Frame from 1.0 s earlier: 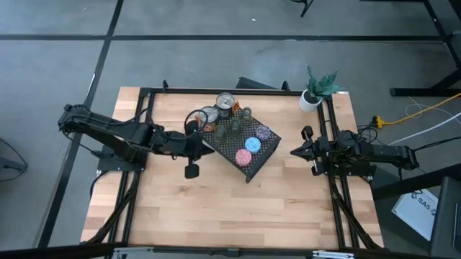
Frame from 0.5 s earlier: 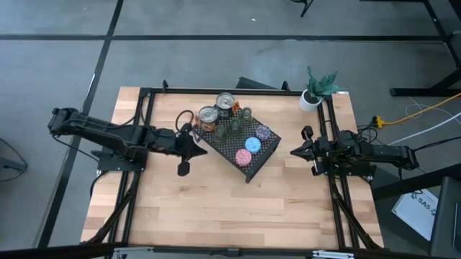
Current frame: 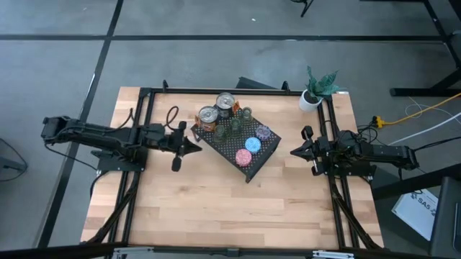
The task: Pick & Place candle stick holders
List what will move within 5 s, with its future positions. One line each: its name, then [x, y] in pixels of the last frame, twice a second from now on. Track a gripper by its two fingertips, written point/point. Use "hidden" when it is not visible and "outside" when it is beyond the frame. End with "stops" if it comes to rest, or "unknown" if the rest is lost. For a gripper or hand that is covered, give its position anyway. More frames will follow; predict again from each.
robot's left gripper: [203, 149]/[203, 149] [198, 152]/[198, 152] [193, 152]/[193, 152] [190, 153]/[190, 153] [187, 154]/[187, 154] [185, 153]/[185, 153] stops

